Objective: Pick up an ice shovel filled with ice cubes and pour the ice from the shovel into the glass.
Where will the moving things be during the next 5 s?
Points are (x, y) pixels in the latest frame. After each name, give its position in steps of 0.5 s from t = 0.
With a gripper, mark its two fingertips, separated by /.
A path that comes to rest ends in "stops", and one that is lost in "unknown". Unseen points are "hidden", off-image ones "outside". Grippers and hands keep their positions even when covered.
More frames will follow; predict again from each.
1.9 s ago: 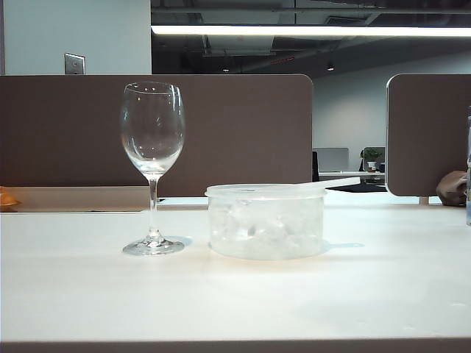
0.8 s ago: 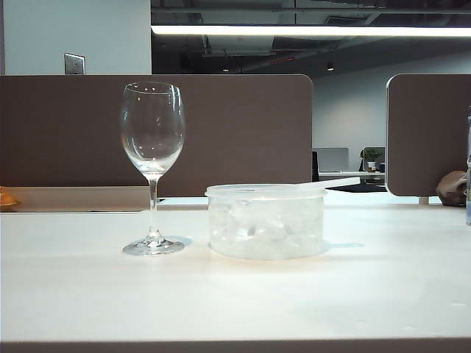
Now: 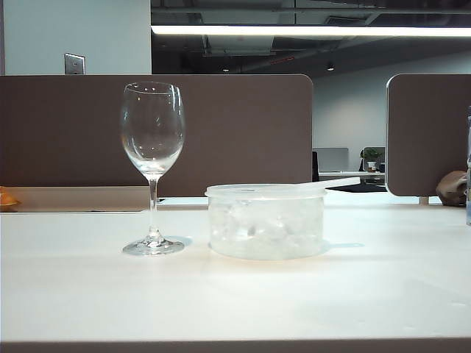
robot's right gripper: outside outside outside outside outside outside outside outside (459, 129)/(459, 129) (398, 143)/(399, 145) (420, 157)/(423, 165)

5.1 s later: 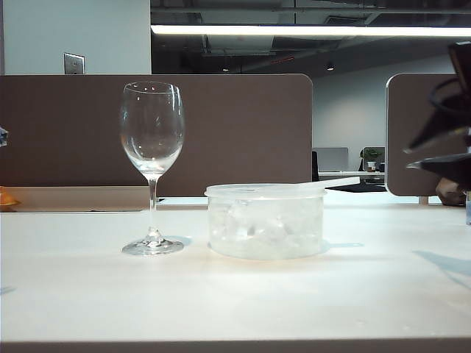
translucent plastic ice shovel: (290, 196) (290, 196) (290, 196) (290, 196) (290, 195) (290, 194) (293, 190) (287, 164) (267, 102) (259, 76) (243, 59)
clear ice cubes: (259, 204) (259, 204) (259, 204) (259, 204) (259, 204) (259, 204) (262, 199) (255, 168) (237, 106) (231, 79) (216, 63)
robot's right gripper: (413, 151)/(416, 162) (383, 158)/(392, 194) (362, 152)/(369, 186) (347, 166)/(355, 200) (331, 171)/(335, 190) (327, 180)/(329, 187) (334, 182)/(335, 185) (333, 160)/(333, 163) (309, 96)/(309, 99) (301, 73)/(301, 76) (284, 58)/(284, 61)

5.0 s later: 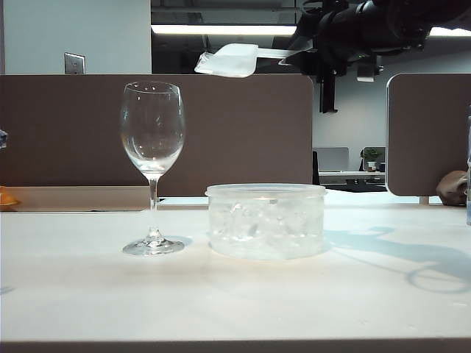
translucent plastic ice shovel: (244, 60) (224, 49) (207, 54) (199, 62) (203, 68) (207, 71) (204, 58) (205, 44) (249, 88) (292, 131) (304, 171)
clear wine glass: (153, 160) (153, 160) (153, 160) (153, 160) (163, 158) (166, 158) (155, 160) stops
clear ice cubes: (217, 63) (195, 55) (177, 62) (156, 77) (167, 100) (168, 124) (154, 153) stops
robot's right gripper: (285, 58)/(285, 61) (263, 45)/(264, 48) (245, 47)/(245, 50) (232, 45)/(233, 48) (231, 47)/(232, 50) (231, 42)/(232, 44) (230, 35)/(231, 38) (232, 15)/(233, 18) (276, 31)/(278, 34) (305, 102)/(306, 104) (317, 151)/(319, 153)

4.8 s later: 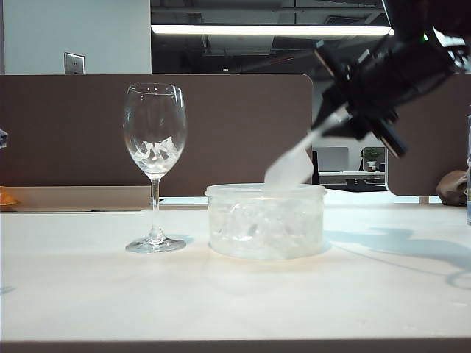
translucent plastic ice shovel: (300, 160) (309, 184) (290, 199) stops
robot's right gripper: (312, 133)/(314, 135) (323, 161)/(325, 163) (317, 148)/(345, 181) (372, 136)/(396, 163) (419, 78)/(420, 78) (467, 120)/(467, 120) outside outside outside outside outside

